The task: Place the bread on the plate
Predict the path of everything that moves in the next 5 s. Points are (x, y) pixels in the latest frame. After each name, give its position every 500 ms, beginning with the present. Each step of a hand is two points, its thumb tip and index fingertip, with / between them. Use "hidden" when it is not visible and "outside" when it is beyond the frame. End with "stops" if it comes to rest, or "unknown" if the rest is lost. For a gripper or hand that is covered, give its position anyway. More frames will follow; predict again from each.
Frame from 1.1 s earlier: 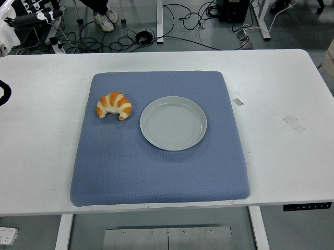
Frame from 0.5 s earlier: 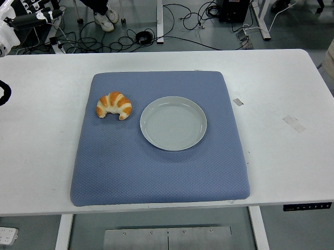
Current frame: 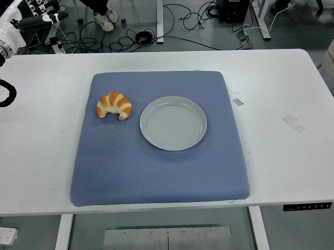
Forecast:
five-fingered robot hand: (68, 15)/(52, 0) (68, 15)/(51, 0) (68, 16)/(50, 0) (68, 17)/(49, 0) (69, 19)/(49, 0) (95, 29)/(80, 1) (111, 43)/(106, 9) (125, 65)/(133, 25) (119, 97)/(136, 62) (115, 116)/(130, 85) (117, 113)/(130, 86)

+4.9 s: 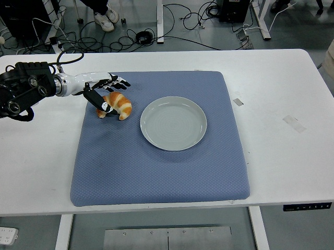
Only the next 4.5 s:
croissant bread: (114, 106) (114, 106) (114, 109) (121, 89) (151, 93) (171, 103) (171, 115) (170, 120) (173, 123) (173, 123)
five-fingered robot hand: (117, 113)/(130, 85) (117, 114)/(129, 92) (119, 109)/(128, 97) (125, 89)/(133, 77) (156, 93)/(165, 81) (175, 104)/(186, 91) (176, 116)/(187, 102) (174, 120)/(186, 102) (172, 115)/(186, 88) (170, 91)/(182, 57)

